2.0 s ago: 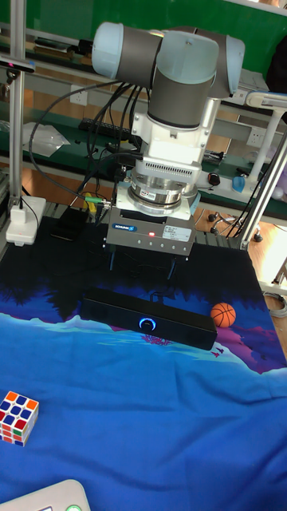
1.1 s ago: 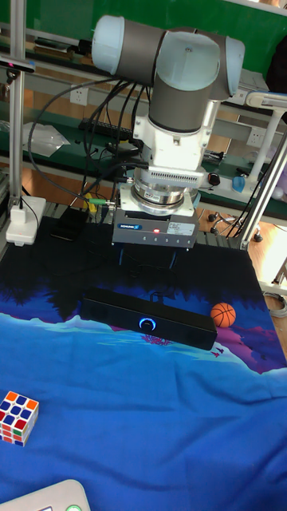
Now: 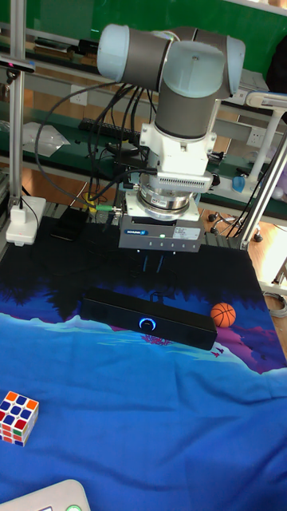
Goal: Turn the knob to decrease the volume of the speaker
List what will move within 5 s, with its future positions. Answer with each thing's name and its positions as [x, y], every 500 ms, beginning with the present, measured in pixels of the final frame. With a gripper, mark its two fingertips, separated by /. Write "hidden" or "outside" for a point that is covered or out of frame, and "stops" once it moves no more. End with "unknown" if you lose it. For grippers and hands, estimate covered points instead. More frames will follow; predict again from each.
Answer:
gripper: [144, 271]/[158, 272] [148, 279]/[157, 280] [151, 288]/[156, 288] [149, 290]/[154, 291] [147, 295]/[151, 295] [146, 307]/[150, 307] [144, 319]/[148, 319] [143, 325]/[147, 325] stops

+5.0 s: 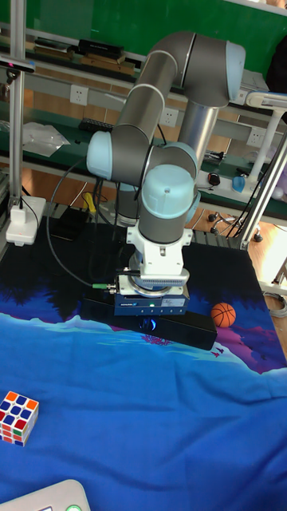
gripper: [143, 326]/[148, 327] [143, 327]/[147, 327] [142, 328]/[146, 328] [143, 328]/[147, 328] [143, 329]/[147, 329] [143, 330]/[147, 330] [142, 331]/[146, 331] stops

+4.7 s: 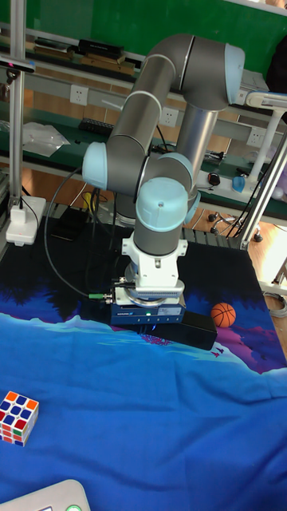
gripper: [140, 334]/[144, 334] [142, 332]/[146, 332] [144, 330]/[148, 330] [145, 329]/[149, 329] [145, 329]/[149, 329] [144, 330]/[149, 330] [144, 330]/[148, 330] [142, 330]/[146, 330] [140, 329]/[144, 329] [144, 328]/[148, 328] [147, 327]/[151, 327]

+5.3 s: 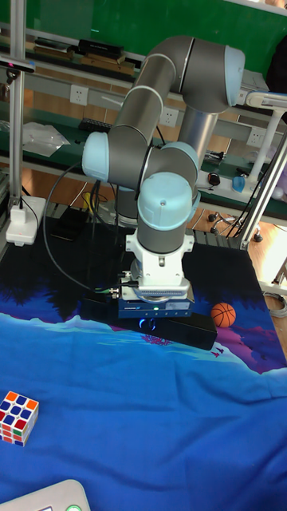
gripper: [149, 326]/[153, 326] [148, 328]/[152, 328] [147, 329]/[151, 329] [145, 330]/[149, 330] [143, 330]/[148, 330] [142, 330]/[146, 330] [141, 330]/[145, 330] [144, 329]/[148, 329] stops

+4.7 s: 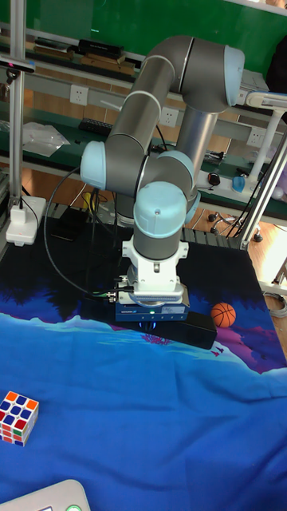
gripper: [146, 329]/[150, 329] [143, 329]/[147, 329] [139, 329]/[143, 329] [140, 328]/[144, 328] [141, 327]/[145, 327] [142, 327]/[146, 327] [143, 326]/[147, 326] [141, 327]/[145, 327] [139, 327]/[143, 327] [136, 324]/[140, 324] [133, 312]/[138, 312]

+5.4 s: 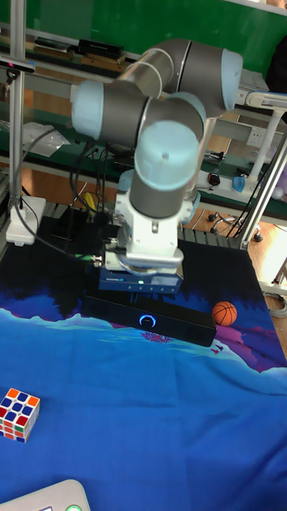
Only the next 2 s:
gripper: [131, 301]/[135, 302] [123, 291]/[128, 291] [113, 277]/[118, 277] [111, 277]/[116, 277] [115, 286]/[119, 286]

